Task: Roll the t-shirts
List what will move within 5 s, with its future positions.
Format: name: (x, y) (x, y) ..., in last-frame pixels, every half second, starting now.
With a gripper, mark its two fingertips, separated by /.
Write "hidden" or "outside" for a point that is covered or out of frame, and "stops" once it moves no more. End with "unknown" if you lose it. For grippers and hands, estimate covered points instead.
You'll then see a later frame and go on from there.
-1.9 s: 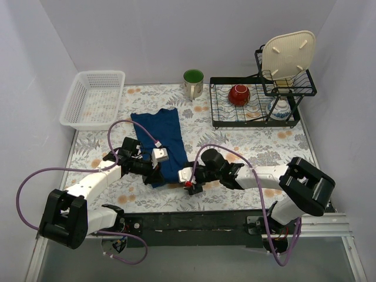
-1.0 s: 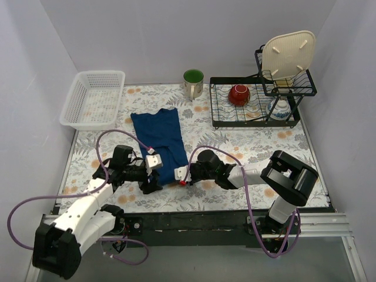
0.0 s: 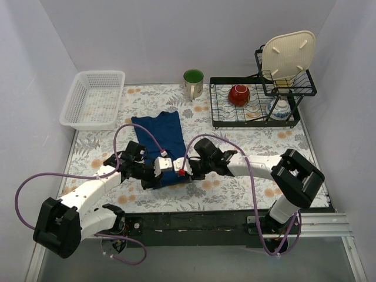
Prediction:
dark blue t-shirt: (163, 149) (166, 155) (167, 159) (166, 158) (166, 155) (166, 155) (165, 153) (164, 153) (162, 153) stops
robot's left gripper: (162, 184)/(162, 186) (162, 190)/(162, 191) (160, 192)/(160, 193) (157, 186)/(157, 186) (150, 172)/(152, 178) (161, 182)/(161, 193) (166, 184)/(166, 186) (166, 189)/(166, 190) (165, 181)/(166, 182) (164, 177)/(164, 178) (157, 171)/(161, 182)
robot's right gripper: (185, 179)/(184, 176) (191, 182)/(190, 180) (189, 186)/(188, 185) (185, 181)/(184, 180) (186, 176)/(186, 176) (186, 176)/(186, 176) (186, 176)/(186, 176) (203, 160)/(201, 149) (192, 185)/(188, 165) (185, 179)/(182, 162) (180, 169)/(179, 167)

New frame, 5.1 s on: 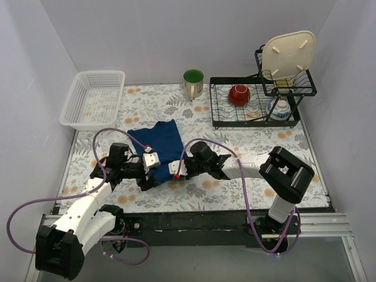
dark blue t-shirt: (160, 152) (160, 151) (165, 160) (172, 168) (173, 170) (172, 170) (170, 170) stops
robot's left gripper: (157, 169)/(161, 183) (160, 177)/(162, 185) (160, 184)/(161, 185) (161, 191)/(161, 193) (162, 193)/(162, 194) (155, 191)/(156, 196) (157, 169)/(159, 182) (164, 184)/(163, 198) (166, 189)/(165, 203) (166, 191)/(166, 194) (165, 193)/(165, 196)
robot's right gripper: (180, 170)/(180, 168) (181, 172)/(181, 169) (186, 179)/(185, 177) (191, 188)/(190, 187) (191, 189)/(190, 189) (189, 189)/(189, 188) (188, 188)/(188, 188) (188, 188)/(188, 188) (187, 188)/(187, 188) (188, 183)/(189, 183) (203, 171)/(202, 150)

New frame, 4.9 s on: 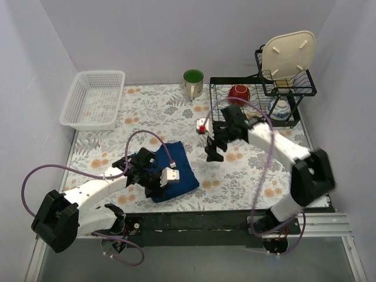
dark blue t-shirt: (168, 171) (167, 170) (166, 169) (165, 168) (165, 169) (167, 170) (172, 177) (175, 183) (174, 186) (172, 187) (171, 188)
robot's left gripper: (165, 195)/(165, 197) (167, 190)/(167, 193) (167, 189)/(167, 191) (164, 175)/(167, 194) (162, 178)/(166, 198) (165, 187)/(165, 189) (168, 187)/(168, 189) (167, 195)/(167, 197) (167, 198)/(167, 199) (150, 191)/(152, 199) (151, 168)/(156, 176)
robot's right gripper: (206, 161)/(206, 143) (192, 191)/(187, 171) (187, 191)/(184, 173) (180, 177)/(180, 175) (183, 182)/(182, 179) (185, 183)/(185, 180) (192, 182)/(192, 179) (193, 191)/(191, 189) (192, 194)/(191, 193) (190, 188)/(188, 186) (189, 191)/(188, 190)

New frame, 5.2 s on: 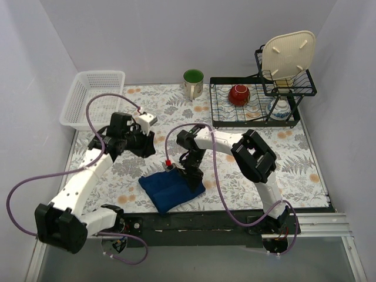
dark blue t-shirt: (171, 189) (172, 187) (176, 182) (185, 172) (192, 165) (193, 164) (192, 165) (192, 169) (192, 172) stops
robot's left gripper: (151, 149)/(155, 152) (164, 164)/(165, 164) (170, 181)/(171, 181) (190, 167)/(191, 167) (171, 140)/(180, 144) (174, 162)/(178, 179) (180, 175)/(180, 177) (178, 180)/(178, 181) (176, 182)/(176, 183) (171, 158)/(173, 171) (182, 180)/(179, 195)
robot's right gripper: (191, 192)/(190, 190) (192, 191)/(191, 189) (192, 190)/(192, 188) (198, 184)/(198, 182) (203, 177)/(203, 175) (205, 176)/(205, 174) (205, 176)/(205, 174) (205, 183)/(205, 181) stops

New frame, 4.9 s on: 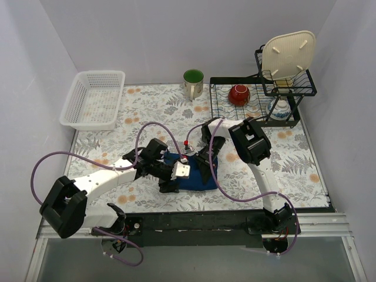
robot's left gripper: (182, 177)/(180, 192) (187, 185)/(186, 191) (188, 186)/(187, 188) (185, 188)/(185, 189) (184, 186)/(184, 187) (182, 185)/(181, 188) (178, 178)/(179, 193) (181, 174)/(182, 195) (183, 180)/(183, 183) (182, 186)/(182, 189) (181, 185)/(182, 187)
robot's right gripper: (204, 184)/(204, 184) (204, 183)/(206, 182) (221, 149)/(226, 129) (211, 196)/(206, 178) (206, 193)/(202, 176) (203, 183)/(203, 182) (201, 183)/(201, 183) (204, 181)/(204, 180) (204, 182)/(204, 181) (206, 187)/(206, 166) (203, 195)/(200, 175)

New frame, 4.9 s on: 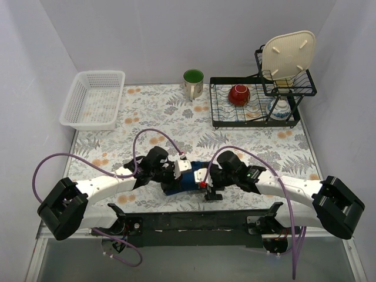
dark blue t-shirt: (188, 177) (185, 181) (184, 187) (182, 185) (180, 183) (178, 182) (179, 181) (179, 180) (180, 180) (178, 182) (177, 182)
robot's left gripper: (181, 185)/(182, 188) (178, 188)/(178, 190) (174, 190)/(174, 192) (169, 188)/(169, 190) (159, 181)/(162, 191) (168, 176)/(169, 177) (169, 184)/(169, 185) (170, 183)/(170, 184) (170, 181)/(170, 182) (167, 181)/(167, 182) (165, 178)/(165, 179)
robot's right gripper: (204, 196)/(201, 175) (199, 183)/(198, 179) (200, 188)/(198, 185) (194, 182)/(193, 180) (189, 179)/(189, 178) (189, 179)/(189, 178) (194, 178)/(193, 172) (197, 165)/(197, 149) (193, 165)/(193, 165) (192, 171)/(192, 171) (191, 171)/(191, 171)

